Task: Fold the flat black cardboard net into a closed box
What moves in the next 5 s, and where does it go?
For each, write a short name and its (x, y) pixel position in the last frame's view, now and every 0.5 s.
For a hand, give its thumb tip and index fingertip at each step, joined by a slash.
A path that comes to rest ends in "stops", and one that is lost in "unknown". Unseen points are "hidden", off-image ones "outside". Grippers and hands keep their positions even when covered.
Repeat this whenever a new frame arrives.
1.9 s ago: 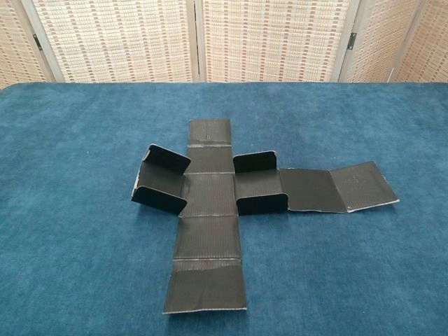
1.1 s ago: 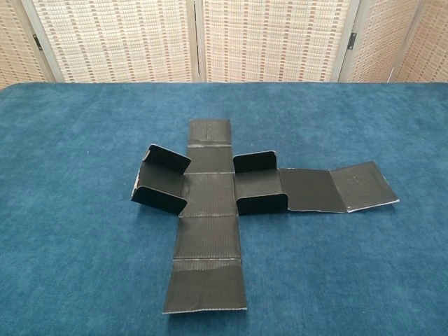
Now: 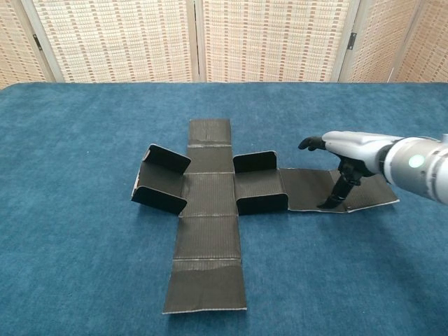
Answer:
black cardboard box: (236, 204) (236, 204) (236, 204) (235, 205) (225, 205) (218, 207) (213, 209) (211, 209) (211, 197) (216, 197) (217, 195)
left robot hand: outside outside outside outside outside (20, 160)/(43, 103) (75, 188)/(105, 122) (118, 193)/(142, 121) (137, 196)/(166, 125) (148, 209)/(176, 143) (158, 222)/(181, 156)
right robot hand: (318, 207)/(300, 148) (302, 215)/(284, 159) (298, 218)/(279, 165) (298, 220)/(279, 169) (290, 211)/(273, 160) (288, 208)/(267, 151) (283, 204)/(256, 146) (277, 202)/(251, 146) (265, 181)/(227, 129) (260, 174)/(208, 131) (251, 169)/(188, 134)

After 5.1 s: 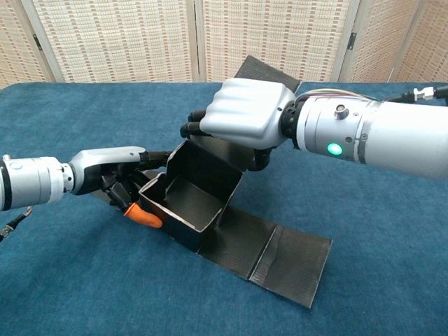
black cardboard box: (216, 195) (211, 193) (205, 185) (177, 148) (135, 80) (143, 77) (152, 92) (154, 121) (163, 156) (175, 176) (174, 180)
left robot hand: (160, 225)/(182, 158) (170, 229)/(183, 170) (166, 223)/(177, 169) (144, 177)/(150, 140) (110, 82)/(120, 69) (117, 77)/(124, 68) (131, 105)/(134, 89) (140, 143)/(141, 113) (150, 191)/(156, 145) (160, 221)/(171, 167) (160, 222)/(170, 169)
right robot hand: (249, 168)/(183, 135) (238, 173)/(168, 140) (251, 169)/(181, 123) (278, 138)/(224, 70) (336, 75)/(335, 8) (258, 54)/(252, 0) (199, 67)/(183, 11) (185, 90)/(165, 68) (198, 147)/(181, 126) (210, 194)/(186, 165) (209, 196)/(185, 171)

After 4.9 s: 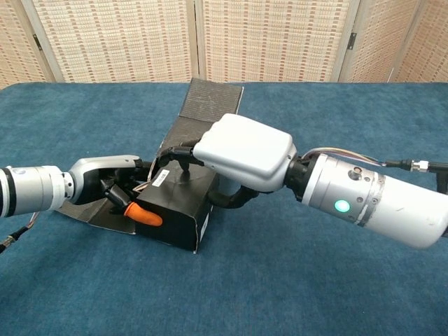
black cardboard box: (174, 180) (174, 179) (173, 178) (173, 179) (177, 182) (182, 185) (185, 186) (187, 187) (188, 186) (187, 187) (188, 180)
left robot hand: (160, 222)/(170, 169) (160, 222)/(170, 169) (160, 221)/(170, 168) (158, 224)/(171, 170) (158, 234)/(175, 175) (161, 240)/(178, 179) (163, 242)/(180, 181) (165, 241)/(181, 181) (167, 241)/(182, 182) (167, 243)/(181, 183) (167, 235)/(178, 176)
right robot hand: (209, 196)/(185, 171) (210, 195)/(184, 171) (217, 202)/(171, 168) (223, 207)/(168, 170) (227, 210)/(179, 180) (229, 216)/(188, 191) (232, 221)/(192, 196) (240, 224)/(200, 199) (247, 235)/(208, 212) (240, 237)/(211, 218) (239, 225)/(209, 204)

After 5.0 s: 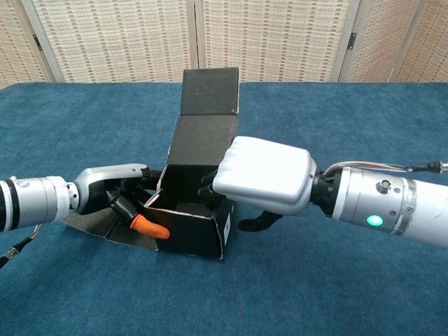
black cardboard box: (188, 180) (195, 158) (206, 169) (207, 168) (207, 167) (195, 158) (185, 100) (192, 70) (195, 100) (204, 127) (206, 158)
left robot hand: (167, 235)/(178, 176) (176, 220)/(188, 164) (177, 213)/(190, 148) (144, 188)/(158, 113) (131, 183)/(146, 106) (119, 172)/(132, 93) (108, 219)/(118, 189) (133, 207)/(157, 178) (111, 123)/(121, 85) (145, 135)/(166, 111) (163, 173)/(185, 155)
right robot hand: (239, 225)/(209, 204) (266, 196)/(190, 142) (301, 202)/(247, 119) (293, 236)/(274, 157) (245, 228)/(247, 163) (212, 206)/(223, 151) (192, 129)/(211, 100) (206, 94)/(222, 82) (219, 140)/(231, 111) (224, 171)/(230, 127) (227, 204)/(228, 155)

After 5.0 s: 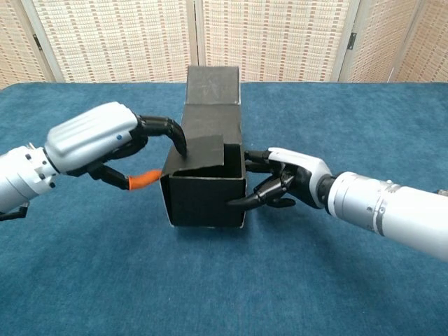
black cardboard box: (206, 158) (208, 167) (208, 171) (204, 171) (207, 163) (205, 153) (199, 151) (197, 154) (197, 154) (198, 153) (204, 151)
left robot hand: (163, 173)/(185, 155) (171, 202)/(192, 188) (169, 218)/(193, 200) (169, 215)/(189, 197) (169, 204)/(195, 174) (150, 172)/(183, 125) (127, 161)/(159, 96) (122, 186)/(148, 117) (141, 195)/(162, 140) (165, 209)/(179, 151) (178, 204)/(189, 150)
right robot hand: (227, 204)/(228, 155) (230, 223)/(227, 166) (232, 230)/(227, 169) (230, 228)/(225, 168) (230, 219)/(228, 162) (225, 206)/(225, 153) (220, 213)/(220, 152) (237, 218)/(237, 149) (306, 120)/(310, 41) (315, 116)/(321, 41) (322, 128)/(328, 57)

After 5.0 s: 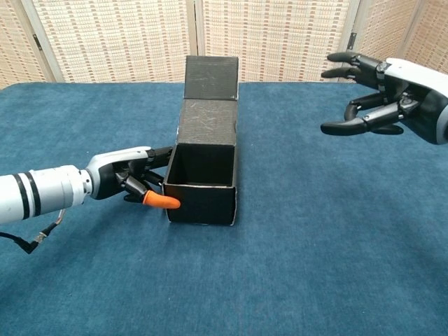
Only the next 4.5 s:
black cardboard box: (204, 151) (196, 140) (191, 129) (185, 178) (178, 192) (175, 192) (178, 188) (180, 185) (185, 187) (188, 188)
left robot hand: (178, 204)/(189, 150) (166, 192)/(179, 136) (157, 195)/(173, 133) (156, 199)/(173, 141) (147, 209)/(168, 149) (116, 213)/(148, 147) (89, 205)/(128, 136) (78, 196)/(116, 125) (42, 166)/(68, 89) outside
right robot hand: (322, 128)/(328, 57) (288, 136)/(297, 85) (220, 104)/(225, 71) (165, 126)/(173, 83) (169, 165)/(167, 105) (175, 187)/(160, 116) (181, 199)/(162, 145) (186, 203)/(174, 171) (242, 155)/(222, 103) outside

